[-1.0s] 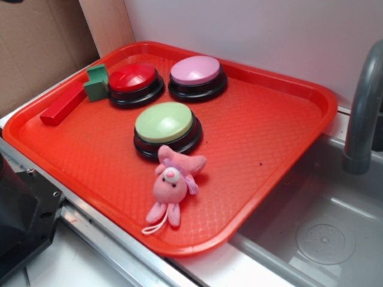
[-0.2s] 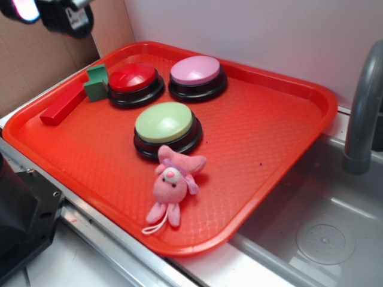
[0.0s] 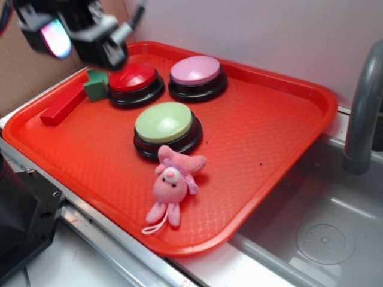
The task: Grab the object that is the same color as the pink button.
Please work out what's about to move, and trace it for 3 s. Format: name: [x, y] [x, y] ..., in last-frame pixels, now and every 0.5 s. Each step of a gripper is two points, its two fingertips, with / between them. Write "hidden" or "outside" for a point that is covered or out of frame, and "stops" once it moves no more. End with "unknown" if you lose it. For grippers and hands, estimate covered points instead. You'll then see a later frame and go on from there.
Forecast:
pink plush bunny: [174, 182] [174, 182] [174, 182] [175, 181] [175, 179] [144, 120] [79, 57]
robot's right gripper: [68, 56]/[109, 64] [124, 155]/[169, 161] [150, 187]/[199, 193] [161, 196]/[209, 204] [170, 193]/[201, 199] [141, 129]/[170, 134] [79, 69]/[103, 71]

